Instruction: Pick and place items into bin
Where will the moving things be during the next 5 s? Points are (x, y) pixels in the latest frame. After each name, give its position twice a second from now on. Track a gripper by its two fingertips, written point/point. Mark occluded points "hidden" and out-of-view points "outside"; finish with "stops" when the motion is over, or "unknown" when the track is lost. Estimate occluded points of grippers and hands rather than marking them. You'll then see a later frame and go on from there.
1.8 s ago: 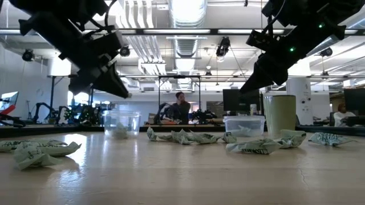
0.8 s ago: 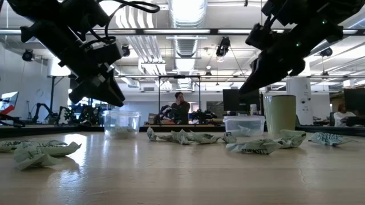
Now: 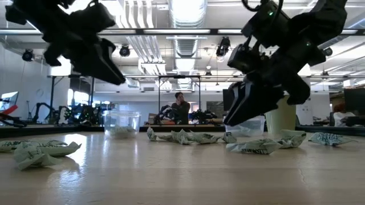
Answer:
crumpled green paper: (229, 138) (229, 138) (230, 138) (232, 130) (237, 102) (243, 101) (251, 105) (250, 120) (249, 129) stops
robot's left gripper: (123, 81)/(120, 82) (118, 73)/(112, 73) (118, 72)/(113, 72) (118, 73)/(112, 73) (117, 73)/(112, 74) (117, 74)/(112, 74) (118, 73)/(112, 74) (96, 83)/(86, 81) (52, 128)/(41, 128) (45, 143)/(33, 144) (41, 144)/(34, 144)
robot's right gripper: (229, 125)/(226, 125) (230, 131)/(227, 130) (231, 138)/(230, 138) (226, 128)/(226, 128) (238, 99)/(238, 99) (243, 100)/(243, 100) (246, 106)/(247, 105) (245, 104)/(246, 101) stops

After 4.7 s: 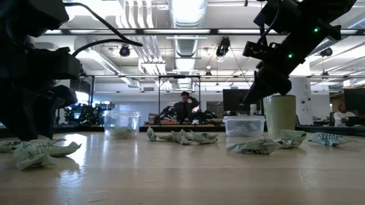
crumpled green paper: (46, 142) (44, 141) (95, 113) (110, 101) (119, 100) (121, 113) (121, 123) (120, 127) stops
robot's left gripper: (44, 146)/(32, 147) (38, 142)/(37, 142) (92, 110)/(91, 110) (112, 88)/(112, 88) (114, 99)/(114, 100) (118, 106)/(117, 109) (122, 93)/(121, 100) (121, 75)/(120, 79) (116, 57)/(113, 59) stops
robot's right gripper: (245, 104)/(245, 102) (245, 104)/(245, 102) (245, 103)/(245, 102) (244, 103)/(244, 102) (243, 102)/(243, 101) (242, 102)/(243, 101) (238, 101)/(238, 101) (219, 116)/(217, 115) (203, 133)/(201, 130) (206, 135)/(205, 132) (210, 138)/(209, 138)

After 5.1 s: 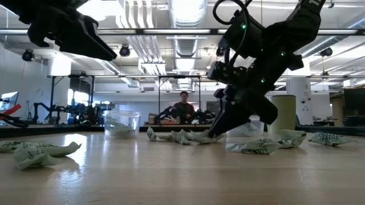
crumpled green paper: (155, 136) (155, 136) (155, 136) (155, 136) (155, 136) (155, 136) (155, 136) (155, 136) (156, 132) (150, 117) (127, 93)
crumpled green paper: (212, 135) (228, 101) (246, 104) (252, 120) (252, 126) stops
robot's left gripper: (115, 56)/(112, 57) (115, 56)/(112, 58) (114, 57)/(111, 58) (114, 57)/(111, 59) (121, 65)/(116, 68) (148, 100)/(143, 107) (156, 117)/(150, 122) (154, 135)/(147, 141) (149, 138)/(149, 138) (156, 106)/(156, 107) (124, 95)/(124, 96)
robot's right gripper: (210, 136)/(210, 136) (228, 100)/(228, 100) (246, 104)/(246, 104) (246, 110)/(248, 107) (238, 103)/(239, 101) (236, 104)/(236, 102) (237, 105)/(236, 104) (237, 105)/(236, 104) (237, 105)/(237, 104) (239, 107)/(239, 106) (240, 108)/(239, 107)

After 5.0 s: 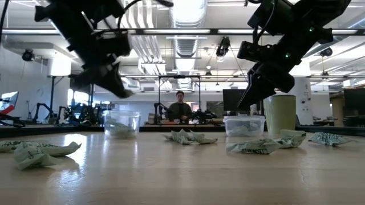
crumpled green paper: (127, 93) (121, 104) (120, 124) stops
crumpled green paper: (202, 138) (202, 138) (202, 138) (202, 138) (202, 138) (202, 138) (203, 138) (205, 136) (207, 122) (227, 97) (241, 101)
robot's left gripper: (124, 95)/(124, 96) (120, 100)/(120, 101) stops
robot's right gripper: (240, 108)/(239, 107) (240, 109)/(240, 108) (230, 101)/(229, 101) (214, 116)/(211, 117) (207, 115)/(203, 115) (202, 120)/(198, 120) (202, 135)/(196, 134) (208, 142)/(205, 141) (200, 121)/(200, 121) (227, 97)/(227, 97) (241, 105)/(241, 105)

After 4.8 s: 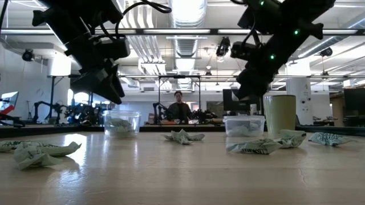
crumpled green paper: (239, 96) (244, 108) (244, 123) (244, 126) stops
crumpled green paper: (10, 146) (10, 146) (10, 146) (10, 146) (10, 146) (10, 146) (12, 146) (15, 145) (50, 120) (92, 88) (118, 74)
robot's left gripper: (122, 96)/(120, 102) (122, 96)/(120, 102) (122, 96)/(120, 102) (110, 105)/(105, 106) (79, 106)/(70, 105) (46, 126)/(28, 128) (37, 142)/(16, 147) (27, 150)/(4, 155) (15, 151)/(13, 151) (101, 89)/(100, 89) (124, 78)/(124, 79)
robot's right gripper: (237, 98)/(237, 98) (241, 109)/(242, 108) (240, 106)/(242, 103) (238, 82)/(238, 81) (238, 81)/(239, 81) (239, 82)/(239, 82) (240, 81)/(240, 81) (240, 81)/(240, 81) (240, 82)/(240, 82) stops

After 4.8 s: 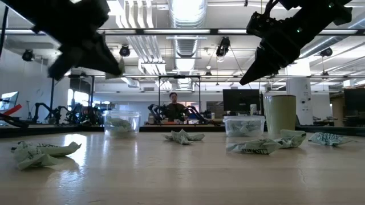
crumpled green paper: (117, 69) (120, 82) (123, 95) (128, 110) (130, 119) stops
crumpled green paper: (192, 136) (192, 136) (192, 136) (192, 136) (192, 136) (192, 136) (192, 136) (192, 136) (202, 125) (218, 108) (240, 105)
robot's left gripper: (120, 71)/(120, 72) (125, 94)/(125, 94) (124, 95)/(123, 97) (121, 97)/(120, 104) (111, 96)/(105, 100) (100, 62)/(91, 61) stops
robot's right gripper: (241, 84)/(241, 84) (243, 86)/(243, 86) (243, 87)/(243, 86) (239, 86)/(237, 86) (210, 111)/(208, 110) (195, 125)/(194, 123) (196, 136)/(196, 133) (199, 139)/(199, 137) (205, 133)/(205, 133) (226, 111)/(226, 110) (246, 105)/(246, 105)

